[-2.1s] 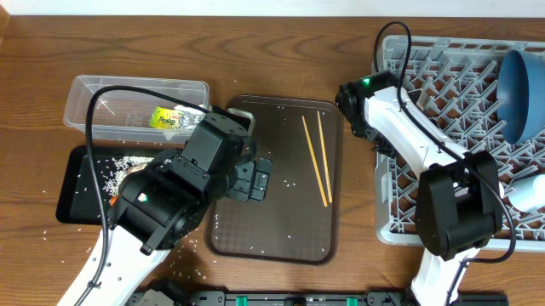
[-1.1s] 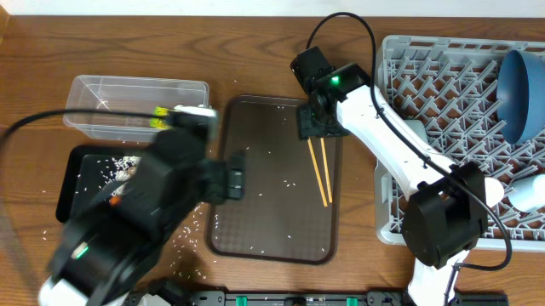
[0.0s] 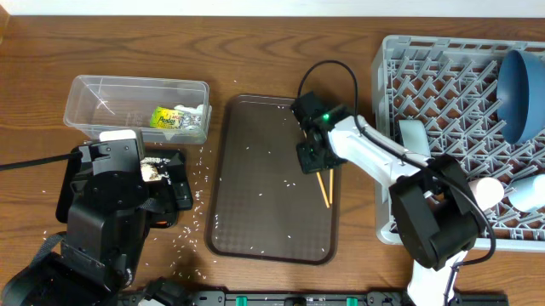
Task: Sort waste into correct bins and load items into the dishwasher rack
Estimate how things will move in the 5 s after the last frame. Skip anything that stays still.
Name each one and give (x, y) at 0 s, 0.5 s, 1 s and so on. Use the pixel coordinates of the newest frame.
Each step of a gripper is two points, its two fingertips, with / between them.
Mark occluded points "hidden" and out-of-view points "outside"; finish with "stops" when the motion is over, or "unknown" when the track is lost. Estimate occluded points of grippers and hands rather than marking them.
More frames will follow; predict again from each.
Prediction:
wooden chopstick: (314, 162) (364, 110) (451, 125) (451, 148) (442, 154) stops
wooden chopstick: (331, 158) (331, 158) (331, 158) (331, 158) (331, 158) (331, 158) (329, 158) (323, 152) (346, 128) (445, 120) (450, 129)
robot's right gripper: (317, 166)/(317, 166) (368, 118)/(368, 118) (457, 128)/(457, 128) (457, 140)/(468, 141) (380, 115)/(395, 113) (316, 145)/(331, 144) (321, 151)/(336, 153) (325, 151)/(325, 151) (335, 112)/(335, 112) (466, 114)/(466, 114) (453, 120)/(469, 121)

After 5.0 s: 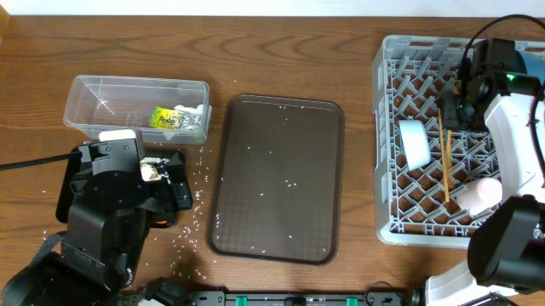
wooden chopstick: (450, 129) (447, 136) (443, 143) (439, 150) stops
robot's left gripper: (117, 161)/(179, 156) (118, 161)/(179, 156) (118, 161)/(179, 156) (117, 161)/(179, 156) (117, 161)/(179, 156) (117, 161)/(179, 156) (117, 161)/(179, 156) (118, 161)/(179, 156) (112, 158)/(173, 151) (109, 143)/(171, 147) (133, 168)/(187, 173)
robot's right gripper: (453, 120)/(469, 121) (381, 106)/(426, 97) (344, 151)/(387, 122) (402, 154)/(465, 131) (396, 182)/(449, 170) (387, 179)/(436, 171) (383, 178)/(430, 170) stops

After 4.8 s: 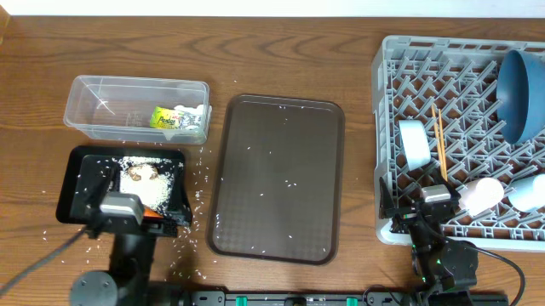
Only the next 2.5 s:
robot's left gripper: (123, 166)/(180, 171) (149, 166)/(198, 171) (158, 169)/(203, 174) stops

